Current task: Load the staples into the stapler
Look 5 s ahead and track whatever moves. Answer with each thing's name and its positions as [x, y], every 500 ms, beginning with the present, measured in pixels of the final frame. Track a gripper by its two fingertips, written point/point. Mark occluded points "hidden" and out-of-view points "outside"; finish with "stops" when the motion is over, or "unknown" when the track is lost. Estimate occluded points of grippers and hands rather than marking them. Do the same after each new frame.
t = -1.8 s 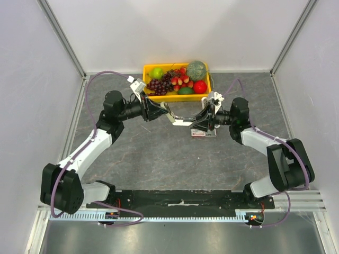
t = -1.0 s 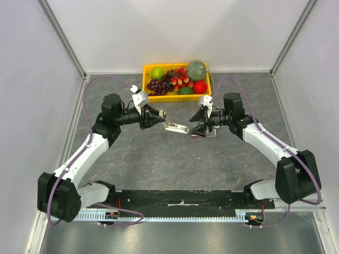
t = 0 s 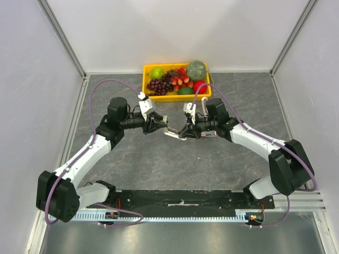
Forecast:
white and beige stapler: [173, 130] [173, 128] [175, 114] [176, 113] stops
red and white staple box: [203, 133] [203, 133] [203, 133] [203, 133] [203, 133] [203, 133] [203, 133] [203, 133] [203, 133] [202, 138] [198, 149]
robot's left gripper: [166, 120]/[167, 124] [161, 112]/[168, 127] [143, 108]/[156, 121] [141, 109]/[153, 122] [141, 109]/[153, 122] [141, 110]/[154, 122] [141, 111]/[153, 124] [142, 111]/[153, 125] [142, 112]/[154, 126] [142, 113]/[154, 126] [141, 115]/[152, 129]
robot's right gripper: [180, 134]/[180, 134] [181, 133]/[181, 133] [181, 121]/[181, 121] [182, 121]/[182, 121] [180, 122]/[186, 118] [182, 116]/[190, 106] [199, 138]/[201, 126] [200, 141]/[201, 129] [201, 138]/[201, 126] [201, 138]/[201, 131] [194, 154]/[193, 147]

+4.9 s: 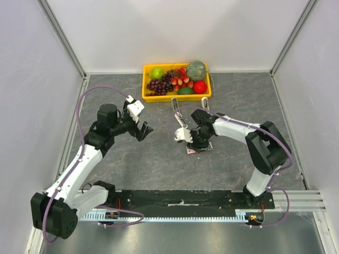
red and white staple box: [199, 148] [193, 152] [191, 153] [191, 153] [191, 153] [191, 153] [192, 153] [191, 152] [190, 150] [185, 148] [184, 147]
robot's left gripper: [141, 115]/[152, 128] [141, 116]/[152, 130] [162, 129]/[169, 145] [171, 129]/[177, 145] [177, 134]/[183, 150] [183, 141]/[187, 157] [184, 146]/[188, 161] [185, 146]/[189, 160] [186, 150]/[187, 153] [181, 146]/[182, 150] [178, 141]/[182, 155]
robot's right gripper: [197, 152]/[195, 146] [188, 152]/[186, 139] [202, 148]/[201, 138] [198, 150]/[198, 143] [195, 150]/[196, 146] [201, 145]/[203, 141] [205, 139]/[208, 135] [206, 141]/[208, 137] stops

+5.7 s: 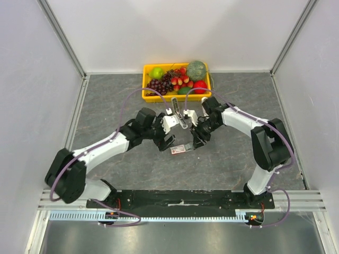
robot's left gripper: [167, 130]/[174, 145] [156, 127]/[164, 143] [149, 127]/[158, 142] [150, 127]/[158, 142] [150, 127]/[158, 142] [150, 127]/[158, 142] [150, 128]/[159, 143] [150, 128]/[158, 143] [150, 129]/[158, 143] [151, 129]/[159, 144] [152, 131]/[160, 146]
robot's right gripper: [193, 149]/[194, 144] [193, 148]/[192, 140] [190, 150]/[188, 144] stops

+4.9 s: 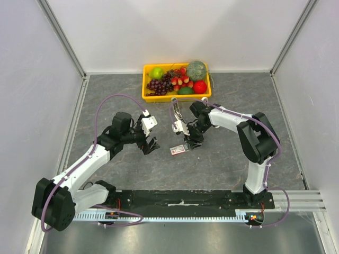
robot's right gripper: [190, 149]/[188, 143] [189, 148]/[188, 144] [189, 147]/[188, 144] [188, 146]/[188, 143] [188, 147]/[187, 142] [187, 142]/[186, 138] [190, 146]/[189, 142] stops

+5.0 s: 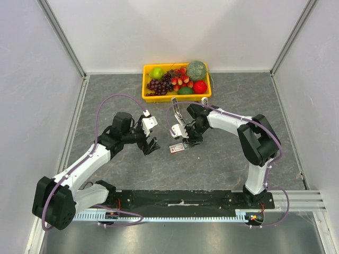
robot's right gripper: [189, 147]/[188, 143] [189, 146]/[188, 143] [189, 145]/[188, 142] [188, 146]/[186, 141] [184, 148]/[182, 140] [183, 148]/[181, 141] [183, 147]/[181, 142] [187, 141]/[186, 137] [188, 140]/[187, 135] [188, 136]/[189, 133] [186, 140]/[187, 138]

